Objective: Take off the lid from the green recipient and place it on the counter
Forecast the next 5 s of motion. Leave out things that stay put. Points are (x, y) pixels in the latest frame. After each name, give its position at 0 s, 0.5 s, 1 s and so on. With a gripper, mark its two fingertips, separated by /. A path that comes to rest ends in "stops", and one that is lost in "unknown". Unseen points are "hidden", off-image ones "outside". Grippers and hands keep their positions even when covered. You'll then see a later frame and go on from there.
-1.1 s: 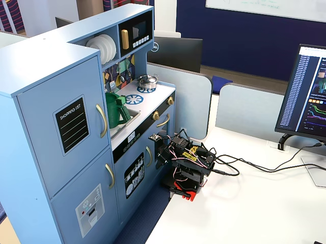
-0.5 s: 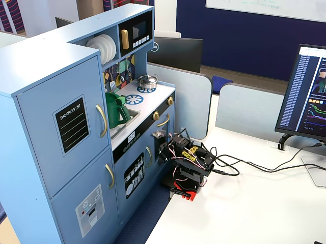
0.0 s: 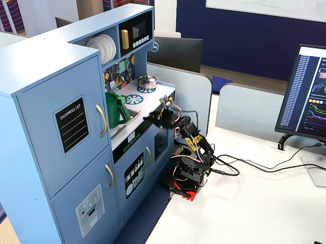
green lid: (113, 98) (113, 98) (113, 98) (113, 98) (112, 97) (122, 90) (135, 82) (140, 89) (143, 98) stops
black robot gripper: (143, 118)/(149, 114) (128, 107)/(138, 99) (121, 106)/(130, 96) (118, 104)/(124, 97) (116, 101)/(120, 98) (126, 94)/(129, 92) (138, 86)/(142, 83) (144, 93)/(147, 91) (146, 100)/(149, 99) (143, 103)/(154, 100) (155, 116)/(161, 114)

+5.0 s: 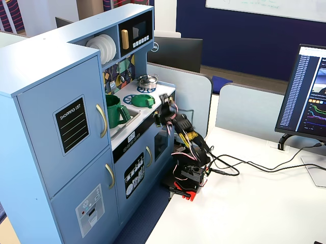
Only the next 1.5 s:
black robot gripper: (155, 116)/(161, 114) (148, 158)/(150, 155) (155, 170)/(156, 168) (155, 169)/(156, 167)

